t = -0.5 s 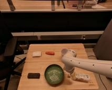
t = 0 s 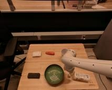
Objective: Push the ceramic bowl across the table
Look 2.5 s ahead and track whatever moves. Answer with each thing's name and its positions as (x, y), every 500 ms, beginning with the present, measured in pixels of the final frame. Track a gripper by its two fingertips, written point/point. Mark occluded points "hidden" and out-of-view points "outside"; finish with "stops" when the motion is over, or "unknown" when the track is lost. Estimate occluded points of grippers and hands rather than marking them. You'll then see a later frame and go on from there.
green ceramic bowl: (54, 74) (54, 74) (54, 74) (52, 75) (49, 77) (47, 77)
robot gripper: (73, 78)/(65, 69) (71, 70)/(67, 66) (68, 71)/(66, 67) (64, 72)/(62, 70) (60, 72)/(58, 71) (59, 73)/(57, 71)

